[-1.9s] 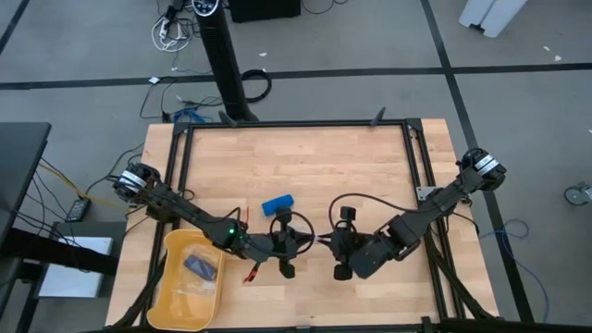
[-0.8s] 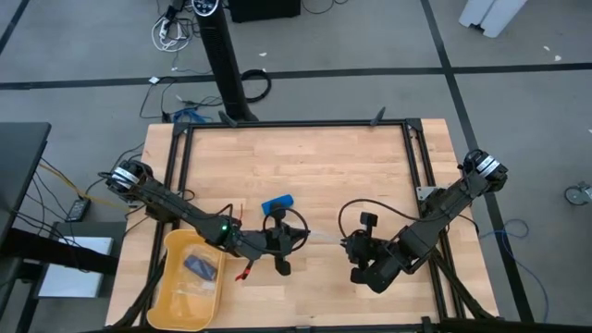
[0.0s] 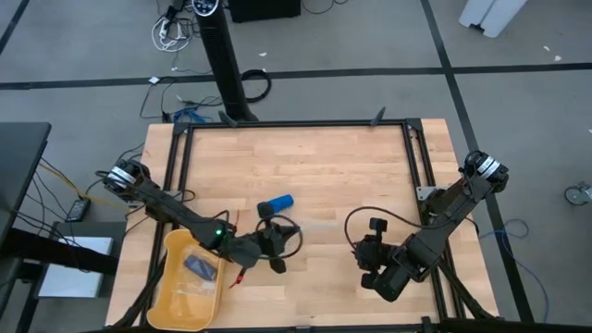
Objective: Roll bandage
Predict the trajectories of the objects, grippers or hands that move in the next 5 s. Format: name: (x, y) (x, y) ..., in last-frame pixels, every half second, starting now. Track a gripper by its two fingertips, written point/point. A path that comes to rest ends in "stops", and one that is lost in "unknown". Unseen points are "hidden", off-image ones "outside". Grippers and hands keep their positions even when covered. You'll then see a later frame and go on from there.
clear zip bag: (313, 229) (294, 231) (281, 229) (279, 228) (279, 227) (279, 227) (281, 228) (281, 228) (285, 224) (281, 215) (278, 209)
robot's left gripper: (300, 227)/(300, 227) (274, 231)/(274, 231) (251, 227)/(251, 227) (254, 227)/(254, 227) (254, 225)/(254, 225) (267, 226)/(267, 226) (276, 228)/(276, 228) (279, 225)/(279, 225) (284, 221)/(284, 221) (278, 214)/(278, 214) (263, 205)/(263, 205)
robot's right gripper: (353, 251)/(354, 245) (334, 239)/(335, 236) (317, 237)/(317, 234) (312, 239)/(313, 230) (308, 229)/(308, 225) (296, 225)/(296, 225) (291, 220)/(291, 220) (290, 218)/(290, 218) (288, 216)/(288, 216) (288, 211)/(289, 209) (293, 221)/(294, 213)

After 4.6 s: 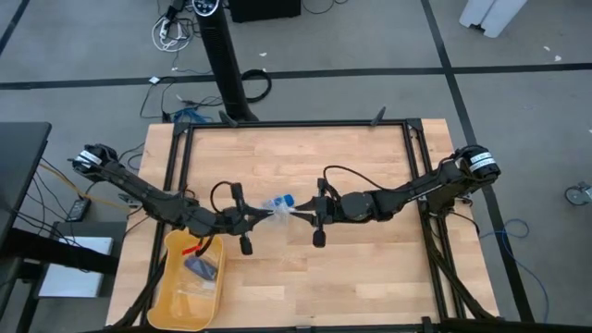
blue bandage roll: (278, 204) (278, 204) (278, 204) (278, 204) (278, 204) (278, 204) (284, 215) (281, 211) (279, 208) (276, 208) (272, 213)
clear zip bag: (279, 213) (278, 208) (258, 186) (252, 182) (244, 187) (242, 186) (248, 200) (252, 204) (256, 208) (260, 212) (262, 214)
robot's left gripper: (274, 212)/(274, 212) (261, 204)/(261, 204) (254, 192)/(254, 192) (247, 188)/(247, 188) (246, 191)/(246, 191) (246, 191)/(246, 191) (249, 199)/(249, 199) (255, 205)/(255, 205) (260, 207)/(260, 207) (263, 208)/(263, 208) (266, 209)/(266, 209)
robot's right gripper: (290, 212)/(290, 209) (294, 221)/(295, 212) (298, 225)/(299, 212) (290, 221)/(289, 208) (275, 216)/(273, 202) (275, 213)/(272, 200) (280, 216)/(279, 213) (278, 202)/(278, 198) (276, 200)/(276, 197) (273, 210)/(273, 206) (268, 213)/(268, 210)

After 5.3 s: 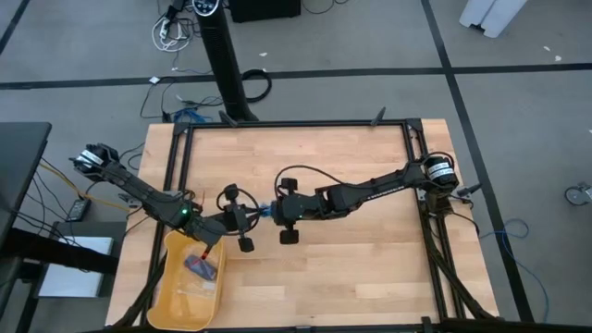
blue bandage roll: (270, 212) (272, 212) (277, 221) (283, 239) (286, 236) (290, 236) (291, 233) (291, 231) stops
clear zip bag: (264, 214) (267, 215) (268, 217) (269, 220) (265, 217) (265, 214) (270, 215) (284, 227) (287, 228) stops
robot's left gripper: (267, 210)/(267, 210) (270, 215)/(270, 215) (273, 219)/(273, 219) (275, 228)/(275, 228) (269, 227)/(269, 227) stops
robot's right gripper: (269, 211)/(269, 207) (272, 221)/(272, 208) (277, 229)/(275, 213) (279, 228)/(277, 213) (302, 215)/(301, 199) (310, 244)/(309, 229) (292, 238)/(294, 230) (303, 232)/(303, 231) (297, 231)/(298, 229) (319, 238)/(320, 230) (314, 238)/(314, 230)

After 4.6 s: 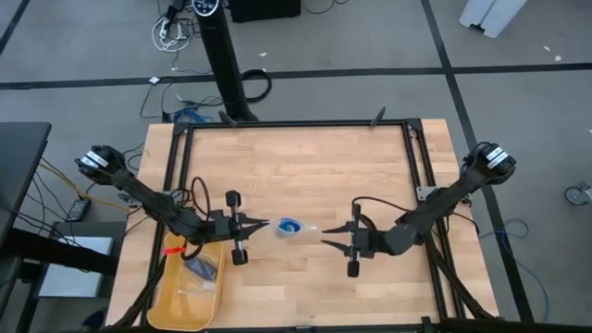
blue bandage roll: (289, 228) (288, 229) (287, 231) (288, 233) (296, 235) (304, 238) (300, 242) (295, 246) (290, 251) stops
clear zip bag: (290, 228) (289, 230) (288, 231) (288, 232) (294, 232) (300, 231) (296, 237) (293, 242) (290, 248) stops
robot's left gripper: (269, 222)/(269, 222) (269, 223)/(269, 223) (268, 224)/(268, 224) (267, 224)/(267, 224) (268, 217)/(268, 217) (267, 214)/(269, 221) (276, 218)/(278, 228) (287, 228)/(288, 238) (292, 234)/(292, 245) (293, 236)/(293, 247) (297, 239)/(295, 250)
robot's right gripper: (321, 240)/(321, 232) (307, 237)/(308, 229) (309, 232)/(311, 224) (306, 237)/(306, 230) (309, 237)/(309, 236) (313, 232)/(313, 232) (304, 235)/(304, 235) (294, 241)/(294, 241) (294, 244)/(294, 244) stops

